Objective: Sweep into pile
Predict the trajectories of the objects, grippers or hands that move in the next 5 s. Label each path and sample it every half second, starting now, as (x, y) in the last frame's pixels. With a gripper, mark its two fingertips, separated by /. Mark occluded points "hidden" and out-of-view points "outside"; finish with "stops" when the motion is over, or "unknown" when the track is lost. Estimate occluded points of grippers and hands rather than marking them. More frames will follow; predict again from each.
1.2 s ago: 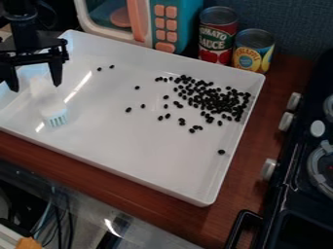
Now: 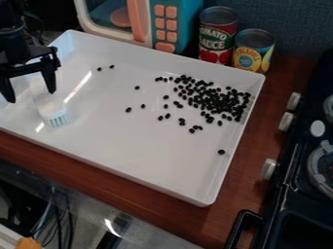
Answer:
white scrub brush: (49, 102) (49, 102) (49, 102) (50, 103) (50, 103) (50, 103) (49, 105) (69, 110) (87, 111) (112, 109) (140, 105)
black robot gripper: (12, 102)/(53, 93) (15, 104)/(54, 94) (19, 106)/(57, 96) (22, 105)/(60, 95) (24, 103)/(63, 92) (28, 109)/(65, 99) (32, 111)/(63, 102) (53, 115)/(84, 108) (71, 116)/(103, 108) (96, 112)/(127, 105) (124, 109)/(154, 101)

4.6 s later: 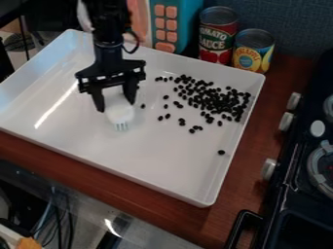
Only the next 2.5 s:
white scrub brush: (118, 108) (146, 105) (172, 101) (190, 97) (183, 77) (150, 68)
black robot gripper: (101, 111)/(132, 104) (129, 109)/(160, 100) (155, 104)/(184, 97) (174, 100)/(201, 92) (166, 81)/(196, 71) (133, 72)/(164, 62)

